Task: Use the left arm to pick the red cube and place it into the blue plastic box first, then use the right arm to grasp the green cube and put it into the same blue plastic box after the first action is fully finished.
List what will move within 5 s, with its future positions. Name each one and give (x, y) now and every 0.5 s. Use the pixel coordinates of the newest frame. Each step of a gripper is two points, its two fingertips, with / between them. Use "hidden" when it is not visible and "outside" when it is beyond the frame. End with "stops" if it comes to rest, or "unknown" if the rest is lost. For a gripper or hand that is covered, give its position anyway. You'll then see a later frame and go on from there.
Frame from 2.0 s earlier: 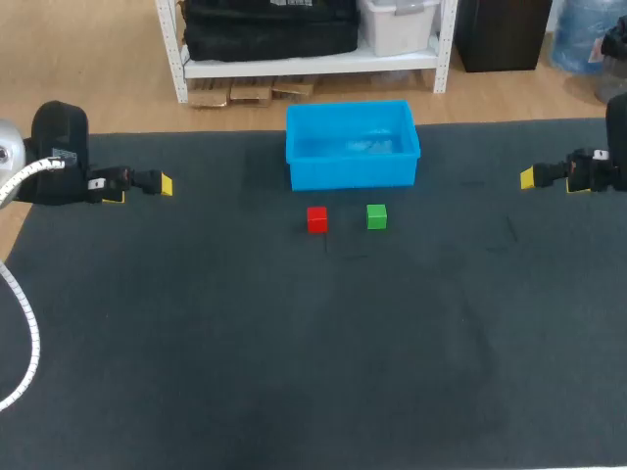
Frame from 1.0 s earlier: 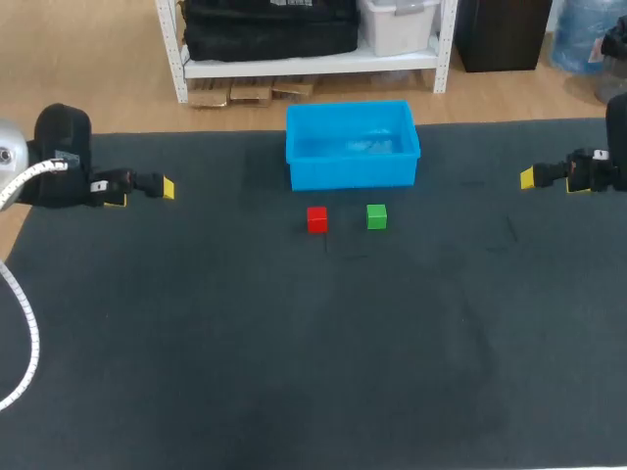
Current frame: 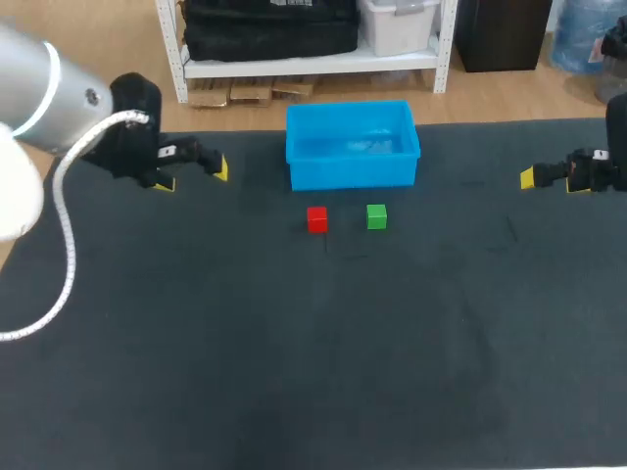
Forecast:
robot's left gripper: (169, 188)/(218, 179) (200, 179)/(251, 170) (226, 171)/(278, 165) (249, 167)/(302, 162) (269, 173)/(323, 171) (277, 186)/(331, 185) (283, 200)/(335, 198) (283, 209)/(334, 207) (286, 220)/(336, 219) (290, 223)/(330, 222) (301, 222)/(318, 222)

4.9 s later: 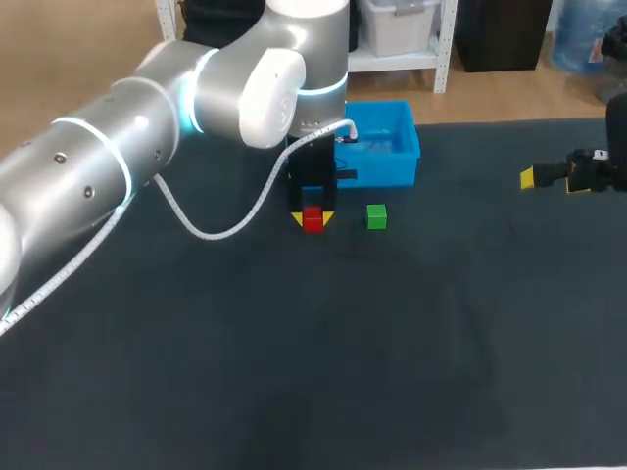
red cube: (312, 219) (308, 200) (307, 172) (306, 155) (310, 140) (316, 125) (321, 110) (322, 108) (326, 113) (325, 143) (324, 151)
robot's left gripper: (301, 223)/(319, 222) (297, 205)/(315, 205) (296, 177)/(314, 178) (297, 162)/(315, 164) (298, 138)/(315, 140) (306, 121)/(323, 123) (311, 113)/(329, 114) (313, 112)/(330, 112) (318, 115)/(334, 116) (309, 112)/(345, 114) (302, 102)/(349, 104)

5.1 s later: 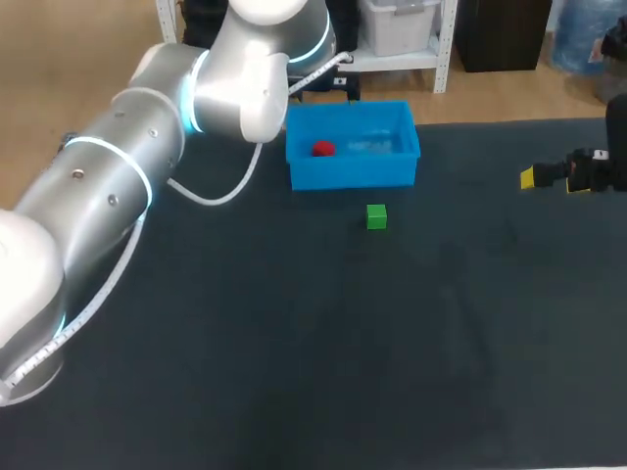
robot's left gripper: (300, 99)/(348, 102) (294, 89)/(343, 95) (283, 87)/(330, 94) (267, 92)/(312, 98) (259, 112)/(301, 121) (247, 129)/(288, 138) (237, 139)/(276, 149) (224, 158)/(263, 169) (227, 164)/(265, 177) stops

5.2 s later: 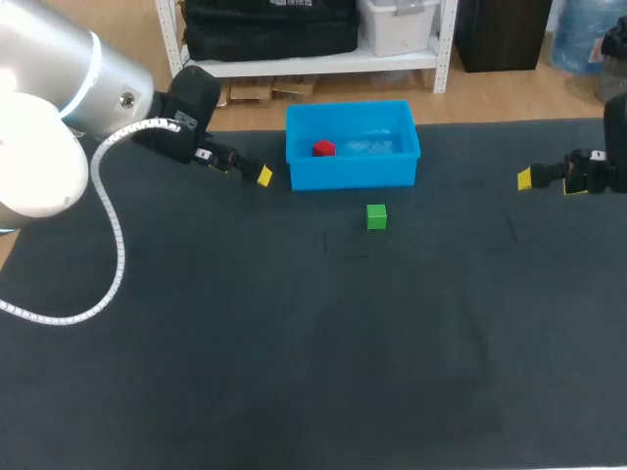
robot's right gripper: (523, 185)/(567, 189) (498, 186)/(542, 191) (460, 184)/(507, 189) (436, 183)/(486, 187) (416, 176)/(468, 177) (397, 181)/(450, 180) (376, 184)/(429, 179) (366, 187)/(420, 182) (362, 193)/(415, 187) (355, 197)/(407, 190) (356, 201)/(408, 194)

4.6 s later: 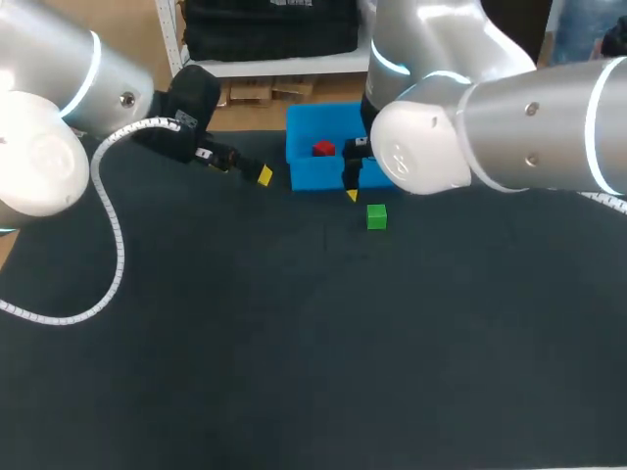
green cube: (376, 216) (376, 216) (376, 216) (376, 216) (376, 216) (376, 216) (378, 211) (382, 197) (387, 176) (392, 154) (393, 137)
robot's right gripper: (355, 198)/(407, 192) (356, 202)/(408, 195) (355, 209)/(406, 204) (358, 218)/(408, 213) (350, 222)/(399, 217) (351, 225)/(400, 221) (368, 224)/(388, 223) (373, 210)/(390, 208) (376, 188)/(394, 186) (379, 165)/(398, 164) (381, 142)/(400, 140)

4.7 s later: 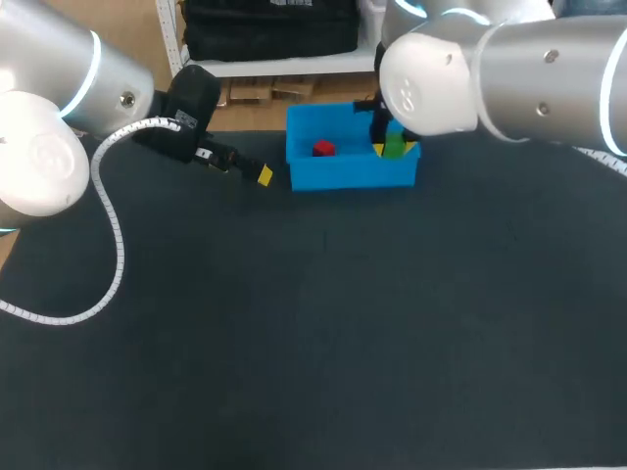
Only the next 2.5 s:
green cube: (394, 146) (393, 132) (392, 117) (390, 104) stops
robot's right gripper: (381, 156)/(400, 155) (380, 135)/(399, 134) (383, 123)/(401, 122) (374, 113)/(392, 112) (371, 102)/(388, 102) (378, 106)/(393, 106)

